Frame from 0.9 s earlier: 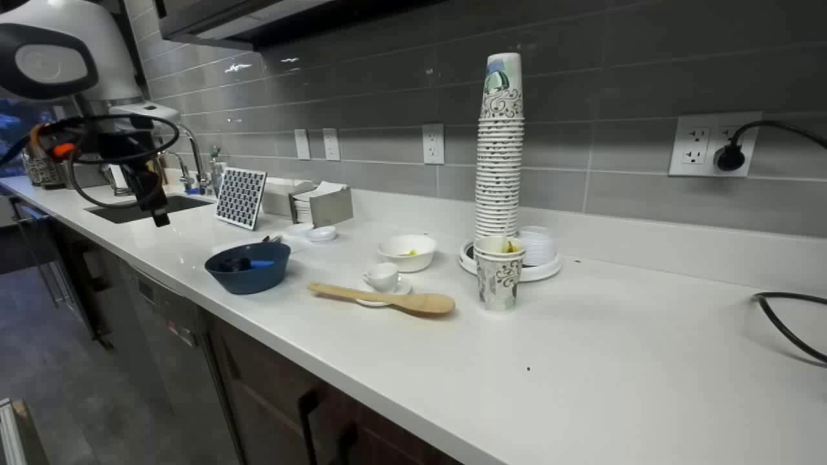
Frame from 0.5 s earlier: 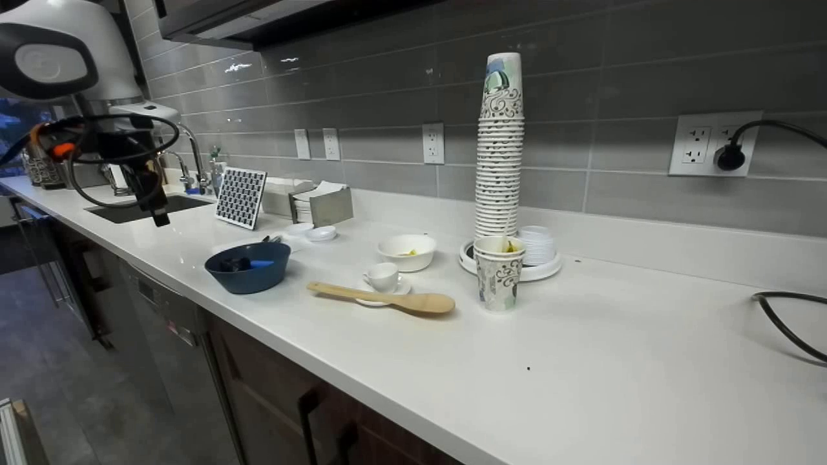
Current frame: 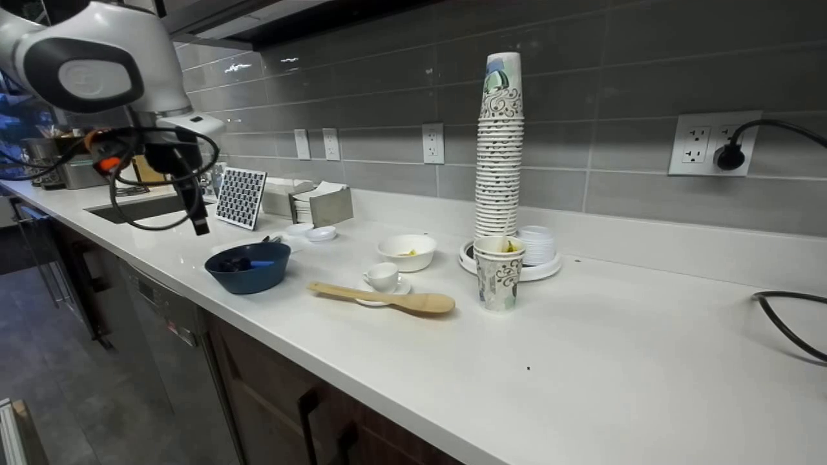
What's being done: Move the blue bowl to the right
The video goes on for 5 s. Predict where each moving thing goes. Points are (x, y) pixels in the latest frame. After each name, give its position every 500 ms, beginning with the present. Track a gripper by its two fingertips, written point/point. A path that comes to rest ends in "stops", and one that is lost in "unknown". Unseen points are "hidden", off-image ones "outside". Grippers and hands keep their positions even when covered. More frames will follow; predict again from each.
blue bowl: (248, 267) (248, 267) (249, 266) (259, 259) (284, 231) (322, 201) (350, 218) (395, 254) (465, 303) (540, 336) (588, 358)
gripper: (202, 233)/(193, 213) (246, 274)/(238, 248) (269, 284)/(264, 270) (272, 274)/(271, 273) (287, 251)/(287, 249) (315, 217)/(315, 215) (325, 223)/(325, 221) (367, 270)/(369, 268) (412, 331)/(415, 329) (480, 351)/(483, 350) (500, 352)/(522, 345)

